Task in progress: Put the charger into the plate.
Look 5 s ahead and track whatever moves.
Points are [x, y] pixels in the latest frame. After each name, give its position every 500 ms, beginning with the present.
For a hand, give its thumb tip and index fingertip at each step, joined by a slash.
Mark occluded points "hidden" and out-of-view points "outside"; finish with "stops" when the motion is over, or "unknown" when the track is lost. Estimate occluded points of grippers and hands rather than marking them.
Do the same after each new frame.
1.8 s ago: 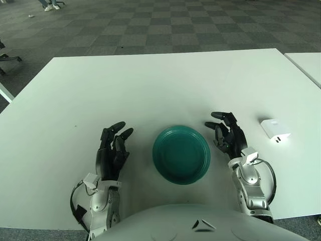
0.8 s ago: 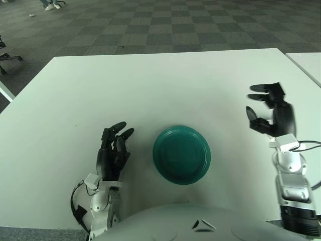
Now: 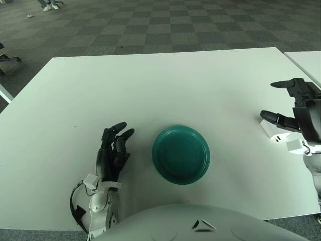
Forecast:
left robot hand: [119, 138]/[126, 124] [117, 138]/[125, 124] [115, 138]/[123, 124] [114, 138]/[122, 124] [112, 138]/[121, 124] [112, 138]/[120, 124] [111, 138]/[119, 124] [110, 138]/[118, 124] [109, 138]/[117, 124] stops
right robot hand: [261, 112]/[270, 84] [262, 122]/[272, 95] [264, 132]/[273, 106] [264, 139]/[272, 114] [270, 138]/[275, 112] [277, 134]/[276, 105] [280, 131]/[275, 102] [281, 132]/[274, 104] [280, 135]/[271, 108] [281, 142]/[269, 115] [281, 144]/[268, 117]

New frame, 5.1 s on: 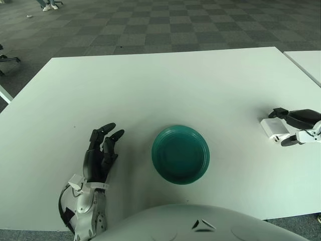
white charger: [275, 130] [275, 128] [274, 127] [274, 126] [275, 126] [272, 121] [254, 103] [214, 102] [194, 120] [190, 133] [189, 141]
left robot hand: [107, 138]/[115, 124] [108, 138]/[116, 124] [108, 138]/[116, 124] [109, 138]/[116, 124] [108, 139]/[116, 125] [109, 138]/[116, 124] [110, 138]/[117, 123] [110, 136]/[117, 122] [113, 137]/[120, 122] [125, 139]/[130, 122] [126, 138]/[131, 121]
right robot hand: [281, 144]/[268, 117] [278, 141]/[270, 116] [276, 137]/[271, 116] [274, 135]/[272, 115] [275, 135]/[273, 115] [274, 131]/[270, 111] [258, 114]/[253, 92] [219, 112]/[213, 90] [201, 131]/[189, 109] [198, 142]/[183, 122] [196, 152]/[180, 130]

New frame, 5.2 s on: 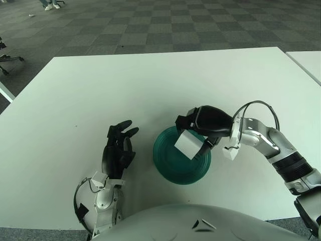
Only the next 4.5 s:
white charger: [189, 145] [188, 152] [189, 152] [187, 151] [184, 151] [183, 152] stops
right robot hand: [196, 156]/[180, 133] [197, 162]/[177, 138] [199, 161]/[175, 139] [195, 158]/[169, 131] [191, 153]/[168, 121] [204, 132]/[187, 98] [229, 122]/[218, 94] [244, 123]/[233, 103] [249, 123]/[237, 109] [239, 132]/[229, 113]

